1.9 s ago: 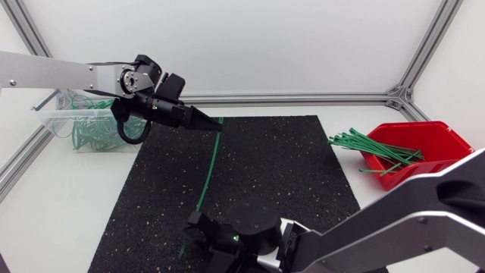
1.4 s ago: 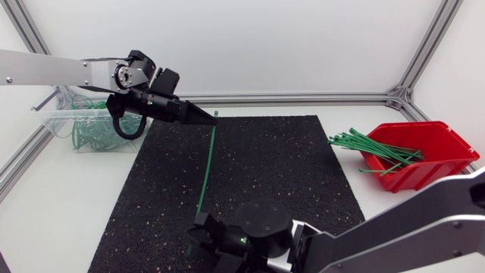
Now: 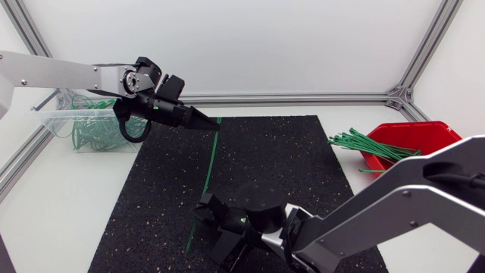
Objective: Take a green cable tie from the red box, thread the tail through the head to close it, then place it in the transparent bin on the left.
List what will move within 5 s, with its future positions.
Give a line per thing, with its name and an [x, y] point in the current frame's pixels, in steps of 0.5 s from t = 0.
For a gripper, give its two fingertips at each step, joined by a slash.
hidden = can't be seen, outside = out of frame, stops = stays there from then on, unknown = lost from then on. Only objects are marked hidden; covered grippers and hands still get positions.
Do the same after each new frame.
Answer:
green cable tie: [207, 181] [207, 182] [206, 182] [207, 182] [212, 167] [217, 157] [221, 155] [232, 158] [238, 163] [237, 168] [233, 165]
robot's left gripper: [221, 129]/[221, 129] [221, 130]/[221, 130] [221, 129]/[221, 129] [221, 129]/[221, 129] [221, 129]/[221, 129] [216, 128]/[216, 128] [209, 122]/[209, 122] [219, 121]/[219, 121] [223, 148]/[223, 148] [222, 145]/[222, 145] [219, 136]/[219, 136]
robot's right gripper: [195, 216]/[190, 211] [193, 227]/[189, 224] [186, 241]/[182, 239] [186, 238]/[185, 237] [197, 218]/[197, 218] [199, 190]/[199, 190] [211, 168]/[211, 168] [222, 153]/[222, 153] [231, 161]/[231, 161] [228, 165]/[228, 165] [211, 143]/[211, 143]

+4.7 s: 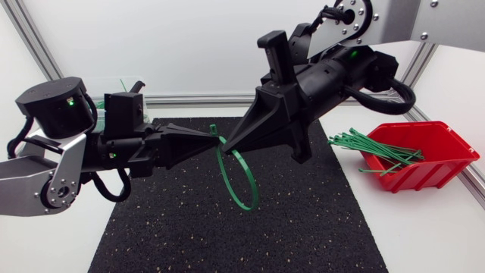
green cable tie: [236, 170] [230, 162] [227, 157] [230, 159] [230, 159] [231, 160] [230, 159] [230, 160] [230, 161] [229, 157] [229, 155]
robot's left gripper: [220, 142]/[220, 142] [216, 131]/[216, 131] [217, 129]/[217, 129] [218, 132]/[218, 132] [219, 134]/[219, 134] [221, 137]/[221, 137] [218, 135]/[218, 135] [218, 135]/[219, 135] [220, 137]/[220, 137] [218, 131]/[218, 131] [208, 125]/[208, 125]
robot's right gripper: [221, 154]/[221, 154] [207, 143]/[207, 143] [210, 137]/[210, 137] [210, 132]/[210, 132] [210, 132]/[210, 132] [210, 132]/[210, 132] [210, 134]/[210, 134] [209, 137]/[209, 137] [208, 137]/[208, 137] [209, 135]/[209, 135] [202, 130]/[202, 130]

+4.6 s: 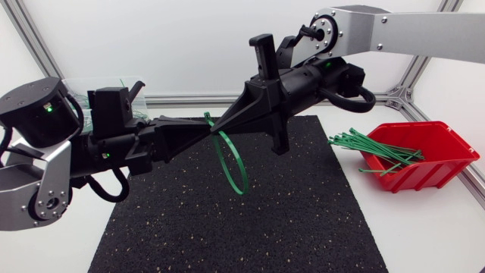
robot's left gripper: [216, 128]/[216, 128] [213, 127]/[213, 127] [215, 126]/[215, 126] [214, 124]/[214, 124] [214, 125]/[214, 125] [215, 126]/[215, 126] [215, 126]/[215, 126] [215, 128]/[215, 128] [218, 130]/[218, 130] [216, 129]/[216, 130] [223, 138]/[223, 138]
robot's right gripper: [209, 134]/[209, 134] [202, 126]/[202, 126] [202, 121]/[202, 121] [200, 131]/[200, 131] [205, 127]/[205, 127] [205, 126]/[205, 126] [205, 125]/[205, 125] [205, 125]/[205, 125] [205, 125]/[205, 125] [203, 130]/[203, 130] [201, 126]/[201, 126]

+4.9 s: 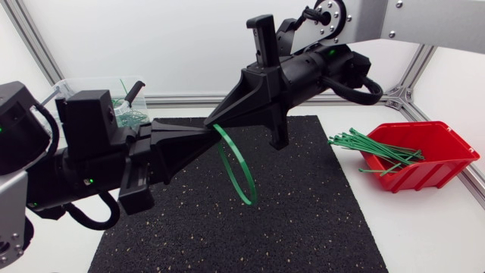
green cable tie: [234, 163] [228, 162] [223, 162] [225, 166] [228, 171] [229, 172] [229, 171] [229, 172] [229, 169] [225, 164] [209, 154]
robot's left gripper: [223, 138]/[223, 138] [220, 137]/[220, 137] [213, 135]/[213, 135] [218, 140]/[218, 140] [222, 145]/[222, 145] [222, 145]/[222, 145] [222, 145]/[222, 145] [222, 145]/[222, 145] [224, 147]/[224, 147] [224, 153]/[224, 153] [208, 141]/[208, 141]
robot's right gripper: [201, 126]/[201, 126] [200, 125]/[202, 128] [205, 99]/[219, 140] [204, 84]/[221, 136] [198, 113]/[211, 139] [202, 123]/[209, 136] [200, 123]/[202, 126] [199, 124]/[203, 130] [201, 128]/[202, 129] [193, 133]/[193, 133] [187, 115]/[205, 136]

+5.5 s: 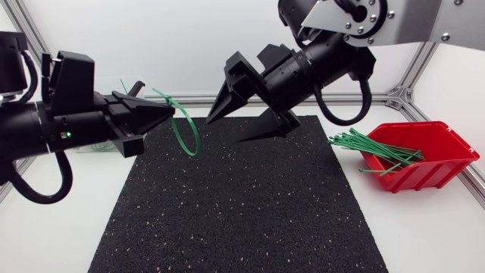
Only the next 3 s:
green cable tie: [182, 125] [131, 96] [81, 67] [94, 91] [103, 93] stops
robot's left gripper: [174, 112]/[174, 112] [93, 60]/[93, 60] [66, 52]/[68, 53] [60, 75]/[92, 85] [32, 46]/[77, 59] [33, 76]/[82, 91] [28, 117]/[81, 132]
robot's right gripper: [201, 121]/[234, 141] [218, 127]/[257, 132] [233, 135]/[273, 135] [247, 128]/[288, 128] [312, 120]/[353, 121] [381, 135]/[426, 137] [395, 147]/[441, 150]

